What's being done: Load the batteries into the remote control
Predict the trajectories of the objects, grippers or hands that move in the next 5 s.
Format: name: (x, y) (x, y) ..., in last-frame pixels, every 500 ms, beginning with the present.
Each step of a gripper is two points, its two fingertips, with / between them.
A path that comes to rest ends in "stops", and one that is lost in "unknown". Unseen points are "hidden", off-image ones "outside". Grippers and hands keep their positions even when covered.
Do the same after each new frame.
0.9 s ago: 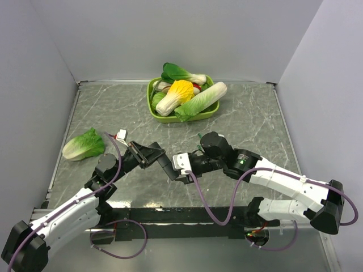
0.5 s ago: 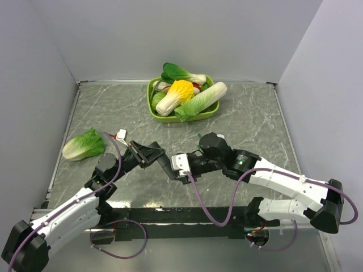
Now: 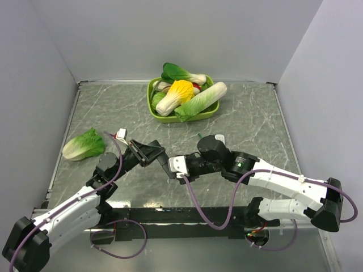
black remote control: (163, 159) (163, 159) (163, 157) (161, 155) (160, 154) (149, 158) (136, 161) stops
robot's left gripper: (164, 149)/(164, 148) (165, 150)/(165, 149) (165, 150)/(166, 149) (161, 143)/(161, 143) (160, 144)/(161, 143) (147, 151)/(149, 151) (127, 151)/(136, 154) (135, 146)/(153, 149) (135, 136)/(153, 132) (91, 131)/(109, 121) (49, 141)/(69, 128)
robot's right gripper: (173, 176)/(171, 165) (172, 176)/(170, 165) (172, 176)/(171, 164) (178, 164)/(185, 141) (188, 155)/(201, 139) (194, 155)/(209, 141) (203, 153)/(221, 141) (205, 152)/(223, 141) (205, 147)/(223, 139) (233, 132)/(250, 138) (255, 130)/(272, 138)

